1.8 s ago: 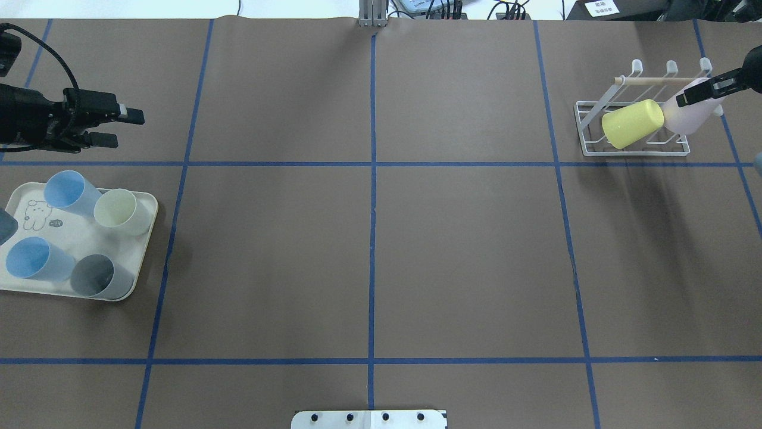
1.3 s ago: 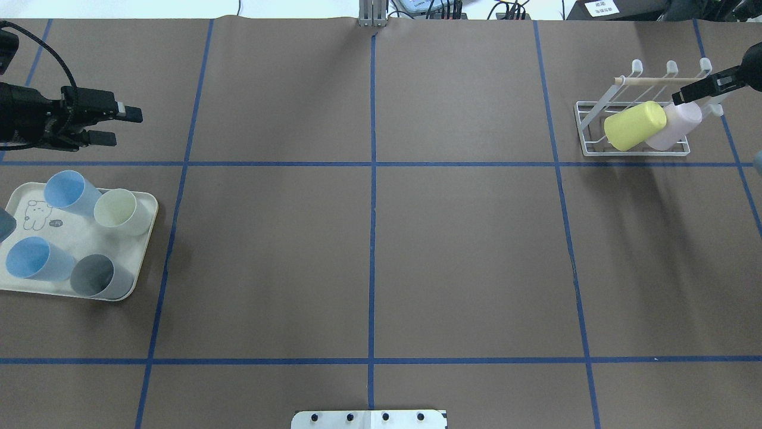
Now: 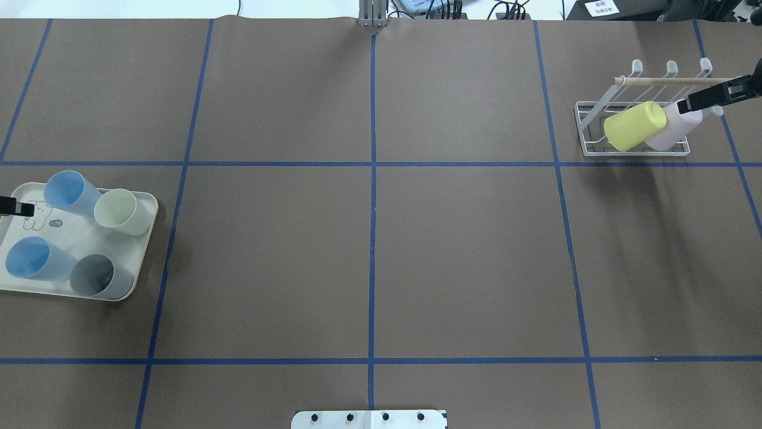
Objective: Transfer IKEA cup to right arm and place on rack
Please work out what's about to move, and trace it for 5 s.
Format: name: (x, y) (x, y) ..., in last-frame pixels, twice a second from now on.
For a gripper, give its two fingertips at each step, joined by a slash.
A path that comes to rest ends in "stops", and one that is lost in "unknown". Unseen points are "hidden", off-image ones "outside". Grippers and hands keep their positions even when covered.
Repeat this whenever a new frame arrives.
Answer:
light blue cup: (39, 260) (39, 260) (38, 262) (37, 265) (31, 256) (25, 211) (117, 151) (272, 150) (366, 145) (392, 133) (402, 138)
robot's left gripper: outside/(32, 210) outside/(25, 243) outside/(23, 256) (7, 265)/(28, 265) (13, 259)/(14, 259) outside (99, 161)/(100, 160) (262, 167)/(263, 166) (355, 167)/(355, 166) (378, 157)/(378, 155) (390, 165)/(391, 163)
robot's right gripper: (680, 108)/(721, 98) (679, 109)/(720, 99) (677, 111)/(717, 100) (676, 111)/(716, 100) (675, 109)/(716, 98) (666, 106)/(706, 99) (628, 108)/(664, 115) (588, 117)/(612, 141) (558, 134)/(574, 162) (500, 136)/(504, 178) (463, 123)/(460, 176)

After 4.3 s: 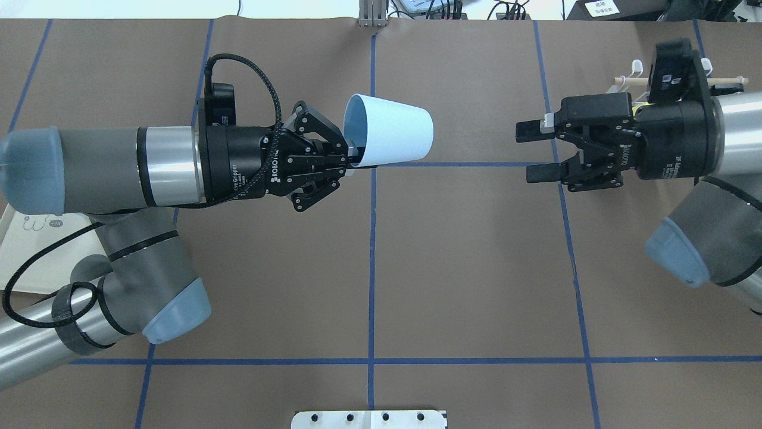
light blue cup: (388, 131) (399, 136) (408, 141) (412, 145) (413, 149) (414, 153) (433, 146) (512, 132) (636, 113) (724, 109) (756, 110)
robot's left gripper: (375, 158)/(376, 156) (386, 161)/(386, 160) (397, 171)/(397, 169) (400, 174)/(400, 172) (402, 180)/(402, 178) (400, 190)/(401, 175) (364, 201)/(361, 136) (272, 163)/(277, 105) (221, 148)/(236, 99) (208, 151)/(222, 104) (207, 150)/(221, 104)
robot's right gripper: (517, 135)/(527, 172) (472, 130)/(471, 180) (449, 119)/(445, 174) (441, 118)/(436, 174) (438, 118)/(433, 173) (430, 127)/(427, 168) (443, 125)/(437, 166) (524, 118)/(521, 145) (647, 93)/(655, 109) (742, 98)/(761, 104) outside

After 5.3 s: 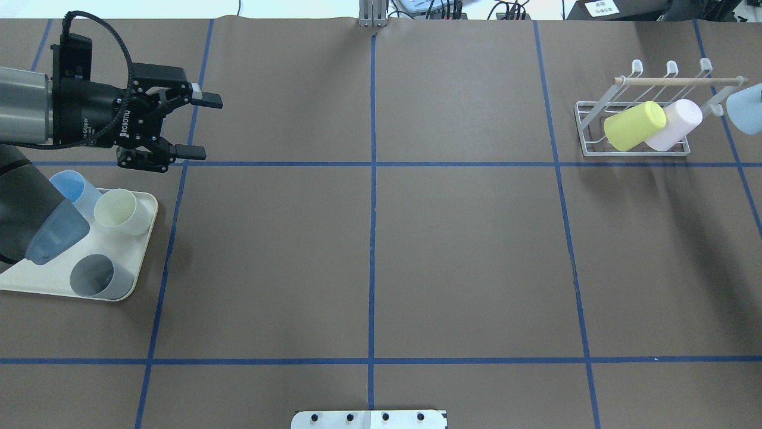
light blue cup: (756, 106) (744, 103) (740, 103) (736, 105) (731, 108) (723, 114) (714, 120) (709, 124) stops
robot's left gripper: (206, 151)/(221, 105) (203, 155)/(217, 110) (203, 156)/(218, 111) (203, 156)/(218, 111) (203, 156)/(218, 111) (203, 156)/(218, 111) (202, 155)/(217, 110) (181, 162)/(198, 125) (126, 159)/(148, 135) (64, 155)/(95, 142) (25, 162)/(61, 158)
robot's right gripper: outside (747, 93)/outside (742, 93)/outside (735, 97)/outside (731, 101)/(761, 94) (728, 103)/(758, 97) (725, 104)/(759, 97) (721, 101)/(758, 92) (714, 99)/(753, 91) (712, 101)/(750, 96) (712, 103)/(750, 98)

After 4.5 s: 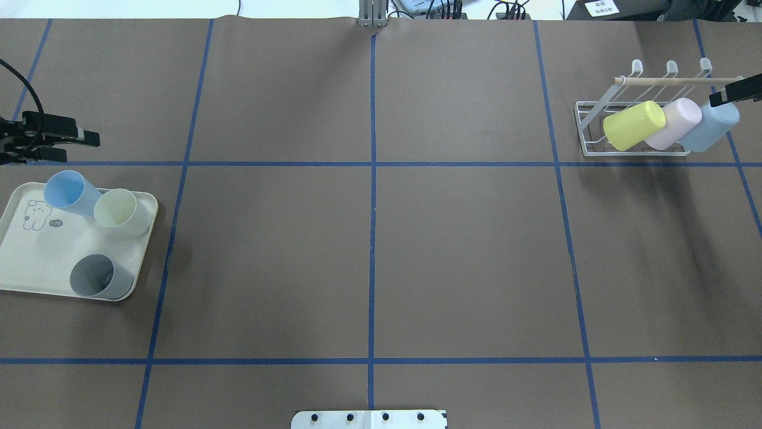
light blue cup: (74, 194) (74, 194) (74, 194) (74, 194) (74, 194) (74, 193) (64, 181) (57, 154) (101, 122) (191, 112) (313, 118)
robot's left gripper: (66, 155)/(97, 141) (26, 161)/(62, 157) (19, 170)/(53, 166) (22, 177)/(55, 173) (33, 187)/(62, 184) (48, 192)/(65, 190) (60, 188)/(61, 188) (21, 158)/(22, 157) (65, 120)/(66, 119) (184, 130)/(185, 129) (299, 134)/(299, 133)
robot's right gripper: (712, 101)/(751, 96) (712, 103)/(750, 98) (713, 103)/(751, 98) (713, 105)/(751, 100) (712, 106)/(750, 101) (712, 108)/(749, 103) (712, 108)/(748, 103) (708, 98)/(745, 97) (675, 94)/(708, 104) (624, 98)/(647, 120) (573, 115)/(588, 143)

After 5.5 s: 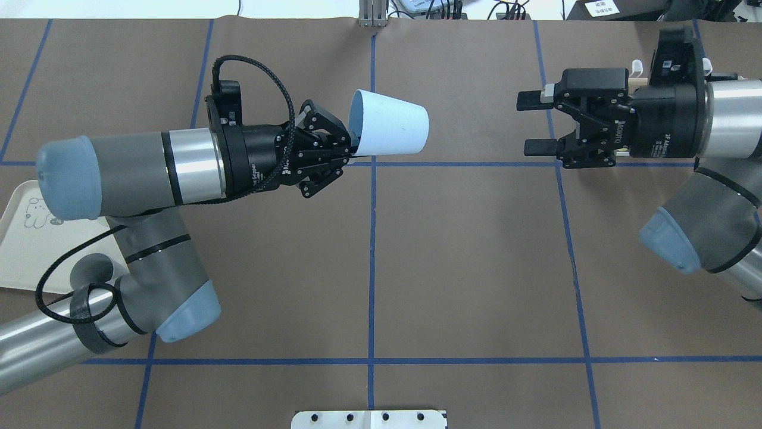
light blue cup: (388, 124) (394, 129) (398, 132) (405, 143) (405, 147) (409, 143) (433, 120) (487, 85) (562, 55) (625, 37) (656, 44)
robot's left gripper: (374, 145)/(374, 143) (384, 151)/(384, 149) (394, 157)/(394, 156) (399, 166)/(399, 164) (401, 171)/(401, 170) (402, 185)/(398, 160) (370, 185)/(358, 124) (298, 152)/(303, 101) (221, 113)/(241, 71) (165, 99)/(188, 64) (157, 99)/(179, 65)
robot's right gripper: (518, 103)/(524, 145) (472, 98)/(473, 148) (444, 103)/(444, 156) (432, 107)/(433, 159) (426, 112)/(427, 160) (420, 120)/(422, 157) (432, 108)/(432, 147) (505, 58)/(505, 92) (574, 33)/(584, 54) (628, 20)/(650, 27) (652, 31)/(680, 29)

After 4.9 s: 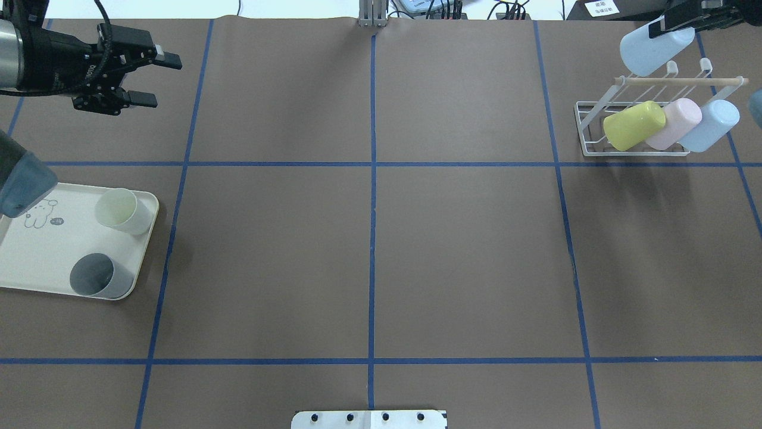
light blue cup: (656, 45) (656, 39) (653, 37) (651, 42) (646, 52) (634, 65) (624, 76) stops
robot's left gripper: (157, 99)/(179, 65) (156, 99)/(178, 64) (154, 102)/(176, 67) (154, 102)/(176, 68) (154, 102)/(176, 68) (153, 102)/(176, 68) (151, 104)/(174, 70) (116, 129)/(141, 104) (60, 180)/(90, 169) (40, 229)/(74, 220) (47, 257)/(81, 250)
robot's right gripper: (651, 31)/(678, 30) (648, 22)/(679, 20) (644, 23)/(675, 22) (641, 27)/(671, 27) (638, 39)/(668, 39) (630, 51)/(660, 50) (622, 55)/(658, 54) (616, 45)/(658, 43) (621, 40)/(664, 39) (636, 58)/(680, 57) (636, 68)/(680, 66)

